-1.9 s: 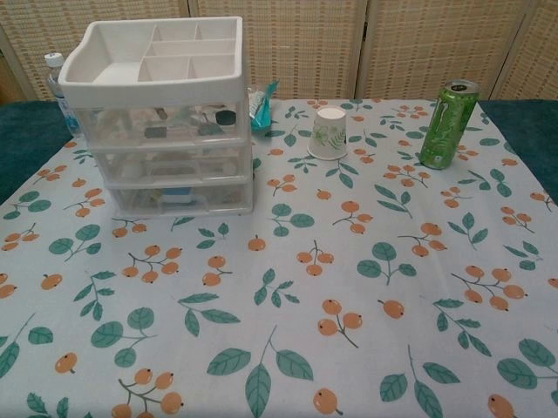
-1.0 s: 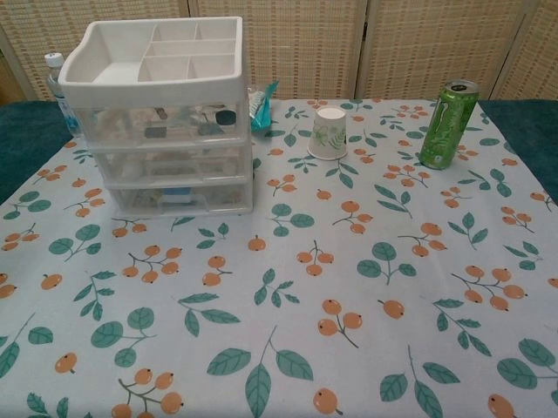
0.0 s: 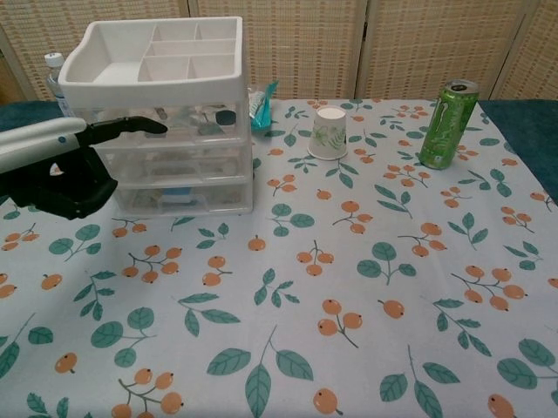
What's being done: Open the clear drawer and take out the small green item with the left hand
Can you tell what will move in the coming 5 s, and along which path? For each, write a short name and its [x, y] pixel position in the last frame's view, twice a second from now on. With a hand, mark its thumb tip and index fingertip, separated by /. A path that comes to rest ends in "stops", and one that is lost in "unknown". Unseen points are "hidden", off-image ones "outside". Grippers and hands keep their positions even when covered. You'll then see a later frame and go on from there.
white plastic drawer organizer: [162, 115] [162, 115] [162, 115] [162, 115] [162, 115] [162, 115] [165, 115] [165, 117] [165, 120] [166, 125] [167, 126]
clear plastic drawer: [173, 160] [173, 160] [173, 160] [173, 160] [173, 160] [173, 160] [176, 160] [176, 163] [175, 167] [176, 174] [176, 178]
left robot hand: [115, 182]/[166, 130] [162, 212]/[205, 163] [167, 224]/[201, 179] [165, 219]/[190, 178] [166, 215]/[189, 175] [174, 211]/[195, 174] [179, 207]/[202, 175] [177, 209]/[203, 180] [174, 216]/[202, 188] [173, 224]/[203, 195] [168, 235]/[202, 209]

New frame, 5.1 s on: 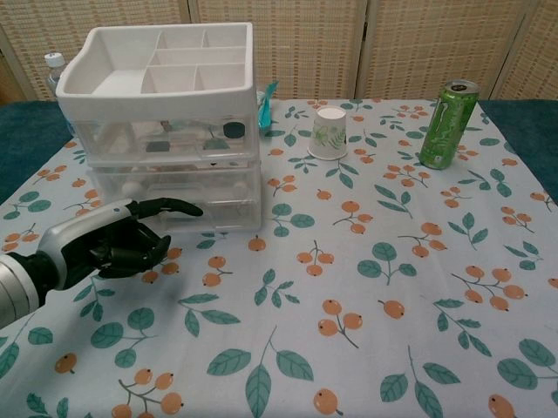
white plastic drawer organizer: [167, 126] [167, 126] [167, 126] [167, 126] [167, 126] [167, 126] [172, 128] [178, 131] stops
clear plastic drawer: [176, 179] [176, 179] [176, 179] [176, 179] [176, 179] [177, 180] [179, 186] [180, 195] [179, 203] [176, 209] [175, 215]
small green toy tank: [216, 148] [216, 148] [216, 148] [216, 148] [216, 148] [217, 150] [220, 156] [226, 166] [225, 176] [223, 183] [222, 189]
left robot hand: [167, 237]/[201, 212] [155, 217]/[193, 192] [133, 196]/[172, 170] [133, 194]/[170, 168] [135, 197]/[172, 172] [141, 200]/[176, 182] [146, 203]/[179, 194] [145, 208]/[177, 204] [137, 220]/[169, 217] [133, 230]/[166, 227] [130, 238]/[165, 235]

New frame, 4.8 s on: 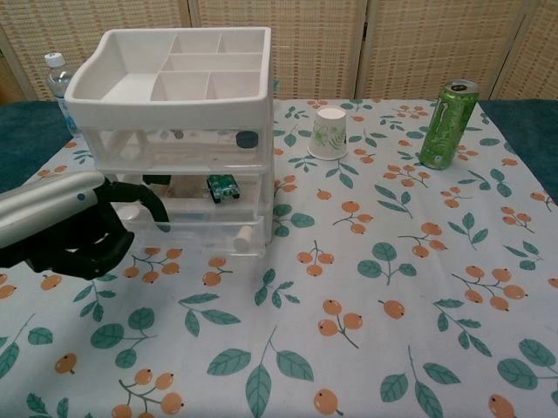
clear plastic drawer: [175, 212] [174, 218] [173, 223] [173, 230] stops
small green toy tank: [222, 186] [221, 193] [221, 199] [224, 204] stops
left robot hand: [132, 233]/[166, 231] [127, 246]/[163, 242] [123, 257]/[161, 253] [121, 263]/[168, 247] [112, 236]/[175, 199] [115, 216]/[189, 187] [130, 220]/[207, 195] [145, 224]/[218, 199] [156, 223]/[227, 194] [159, 222]/[229, 192] [162, 225]/[231, 194]

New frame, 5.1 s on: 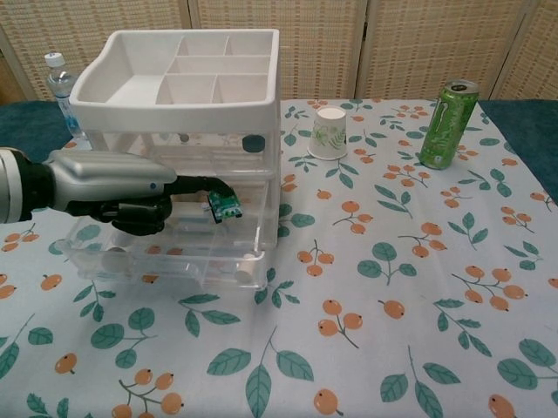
small green toy tank: [224, 205] [220, 210] [217, 206] [217, 206] [217, 207] [216, 208] [213, 217] [213, 220] [213, 220] [200, 227] [185, 230]
left robot hand: [162, 226]/[232, 194] [149, 229]/[219, 202] [141, 216]/[209, 199] [153, 208]/[221, 189] [161, 214]/[227, 191] [163, 219]/[227, 204] [149, 214]/[197, 218] [143, 209]/[201, 204] [153, 226]/[222, 206] [148, 234]/[211, 216] [137, 227]/[194, 215]

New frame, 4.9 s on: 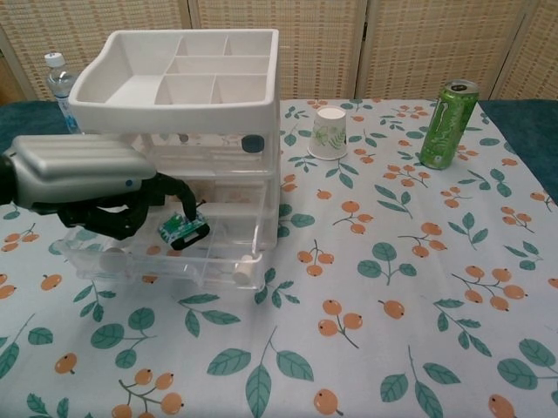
small green toy tank: [184, 230] [188, 229] [189, 229] [189, 228] [189, 228] [189, 228] [187, 229] [187, 231] [191, 226] [162, 194] [104, 176]
left robot hand: [131, 233]/[192, 219] [160, 206]/[204, 199] [158, 215]/[206, 200] [157, 223]/[209, 202] [159, 228]/[211, 207] [159, 232]/[214, 212] [160, 235]/[211, 217] [164, 238]/[210, 221] [166, 229]/[205, 212] [135, 202]/[174, 178] [76, 187]/[115, 158]

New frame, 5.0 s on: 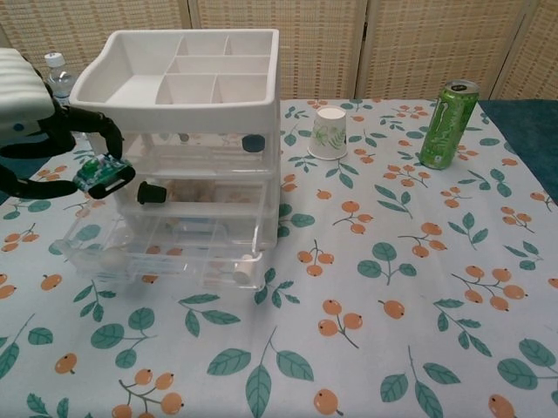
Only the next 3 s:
small green toy tank: [104, 176] [33, 173] [12, 200] [15, 234] [50, 267] [68, 276] [71, 278]
left robot hand: [76, 187]/[115, 158] [2, 187]/[42, 156] [1, 214]/[16, 183] [5, 248]/[19, 216] [23, 278]/[67, 240] [6, 220]/[49, 170] outside

